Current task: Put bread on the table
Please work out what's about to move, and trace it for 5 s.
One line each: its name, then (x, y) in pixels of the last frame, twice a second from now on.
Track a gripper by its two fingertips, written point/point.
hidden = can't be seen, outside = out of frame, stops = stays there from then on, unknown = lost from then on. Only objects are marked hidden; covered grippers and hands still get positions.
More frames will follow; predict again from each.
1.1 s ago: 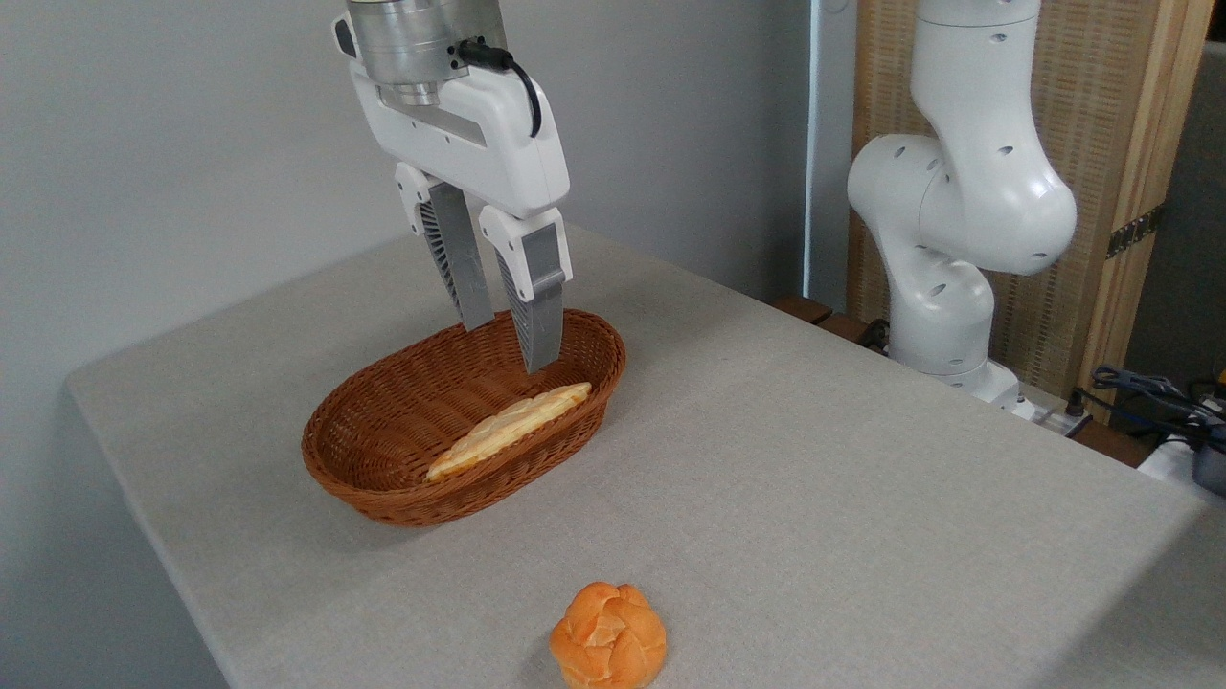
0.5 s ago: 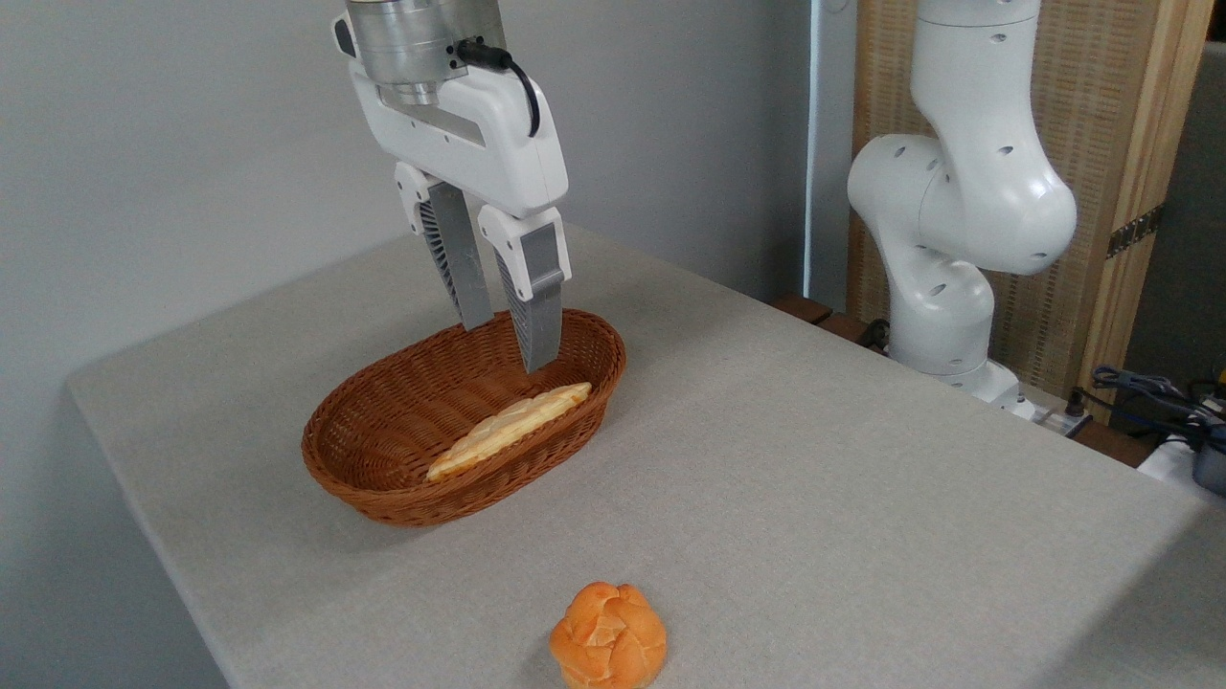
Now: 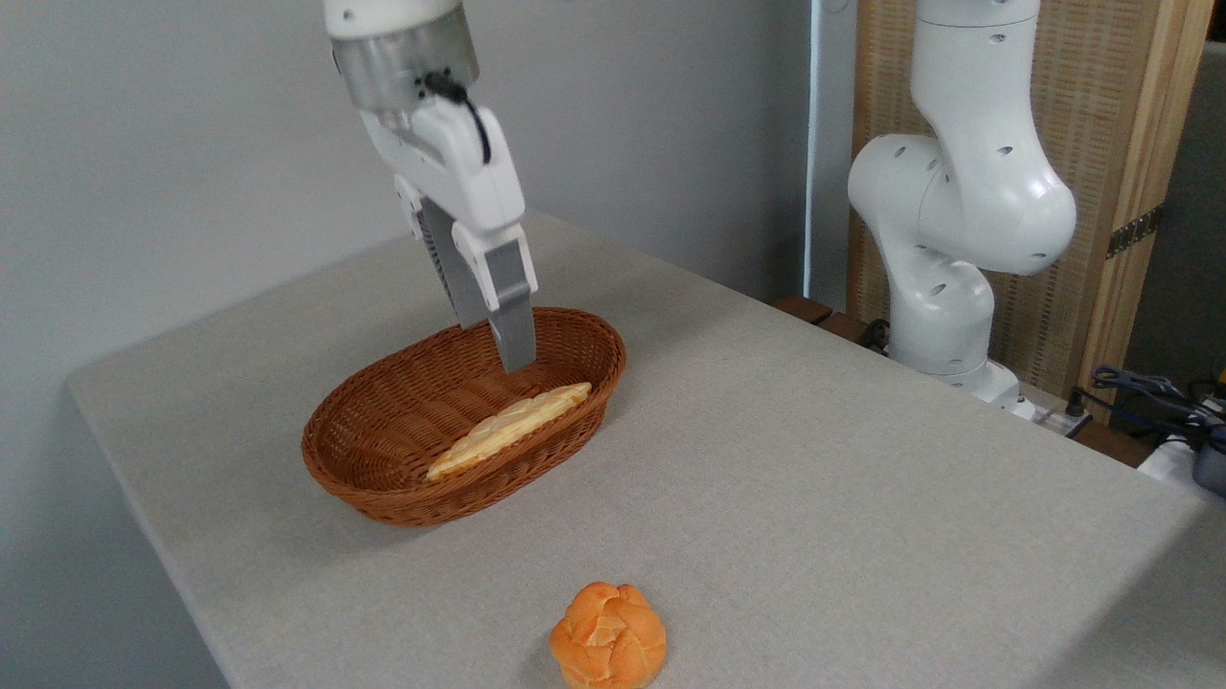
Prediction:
long braided bread loaf: (510, 433) (510, 433) (510, 433) (509, 433) (508, 434) (508, 434) (508, 434) (506, 433) (498, 427) (490, 421) (450, 396)
robot gripper: (475, 325)/(519, 367) (487, 364)/(525, 408) (488, 366)/(525, 411) (490, 377)/(523, 423) (491, 388)/(520, 434) (493, 395)/(519, 441) (494, 397)/(518, 441) (493, 398)/(516, 441) (488, 400)/(509, 436) (483, 402)/(502, 431) (442, 375)/(464, 398)

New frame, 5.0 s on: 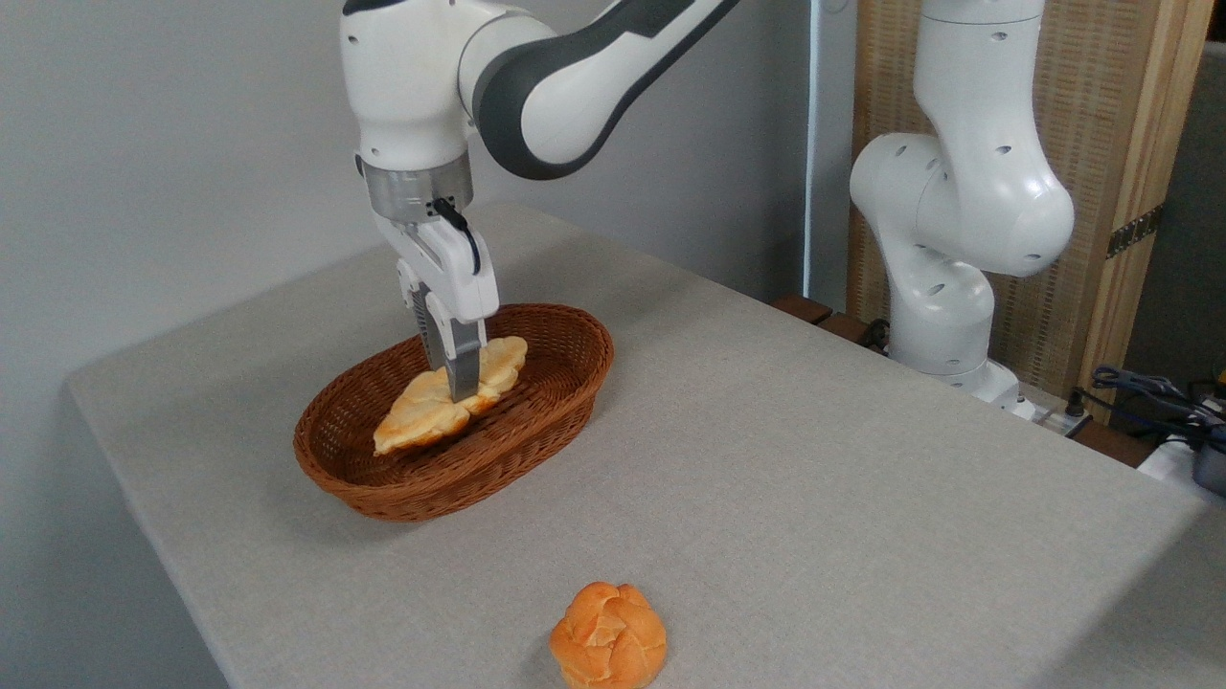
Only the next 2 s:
long braided bread loaf: (450, 396) (469, 364) (529, 380) (588, 397) (647, 413)
robot gripper: (442, 375)/(464, 398) (458, 337)/(487, 362) (469, 329)/(510, 360) (480, 322)/(533, 359) (490, 314)/(556, 358)

